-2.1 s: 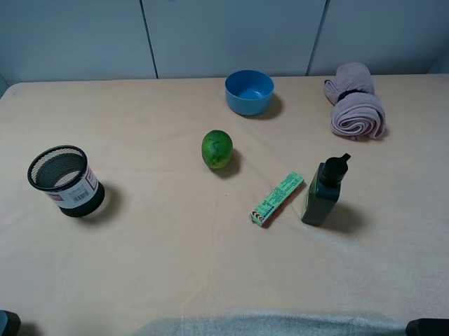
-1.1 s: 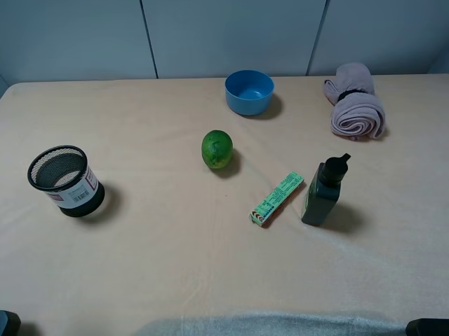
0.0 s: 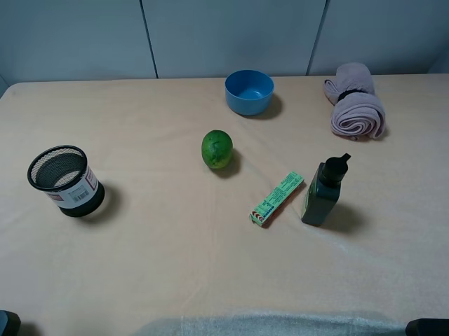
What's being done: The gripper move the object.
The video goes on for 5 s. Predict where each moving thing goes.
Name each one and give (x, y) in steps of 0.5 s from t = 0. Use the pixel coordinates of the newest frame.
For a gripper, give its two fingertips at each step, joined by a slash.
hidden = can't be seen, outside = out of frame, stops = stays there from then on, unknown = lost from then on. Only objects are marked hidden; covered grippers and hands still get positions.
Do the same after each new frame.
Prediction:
rolled lavender towel: (356, 102) (356, 102) (356, 102) (356, 102) (356, 102) (356, 102) (356, 102) (355, 102) (358, 102) (359, 99) (366, 84)
black robot gripper: outside (431, 16)/(448, 24) (386, 37)/(441, 44) (359, 56)/(411, 61) (343, 79)/(389, 83) (342, 89)/(386, 91) (338, 100)/(382, 100) (333, 109)/(377, 108) (340, 107)/(366, 107) (342, 105)/(367, 105) (348, 92)/(375, 92)

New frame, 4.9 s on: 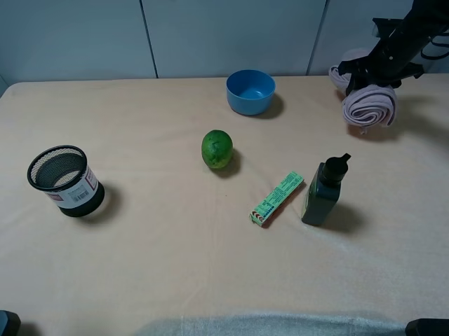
rolled lavender towel: (364, 89) (373, 74) (379, 67) (372, 65) (335, 53) (282, 56) (239, 61) (201, 77) (172, 100) (159, 118) (157, 131)
black robot gripper: (347, 96)/(373, 96) (354, 81)/(382, 82) (359, 74)/(388, 75) (350, 74)/(381, 73) (313, 63)/(346, 61) (261, 69)/(295, 64) (218, 76)/(253, 69) (179, 93)/(214, 85) (151, 115)/(186, 106) (142, 131)/(173, 124) (142, 143)/(172, 137)

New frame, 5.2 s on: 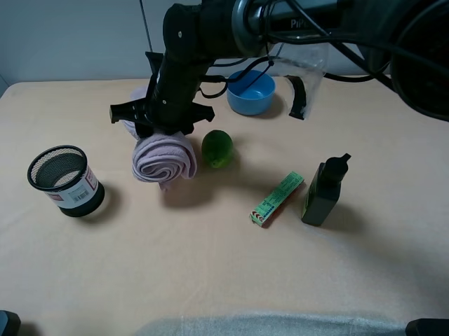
rolled lavender towel: (157, 136) (165, 149) (167, 152) (163, 156) stops
black robot gripper: (142, 148)/(172, 141) (150, 159)/(179, 152) (152, 162)/(180, 155) (140, 163)/(187, 157) (133, 155)/(185, 148) (131, 140)/(186, 132) (133, 127)/(191, 115) (131, 108)/(194, 99) (148, 106)/(215, 94) (177, 76)/(250, 60) (222, 38)/(304, 18)

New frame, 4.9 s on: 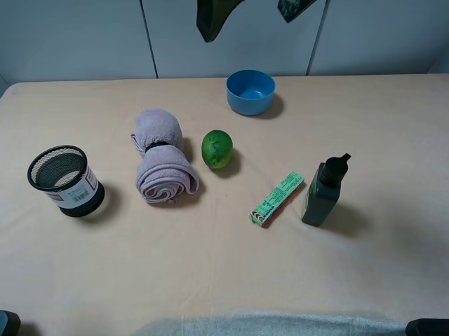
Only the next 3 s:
black robot gripper: (208, 41)/(288, 22) (291, 24)/(392, 1) (417, 71)/(448, 32) outside outside outside outside

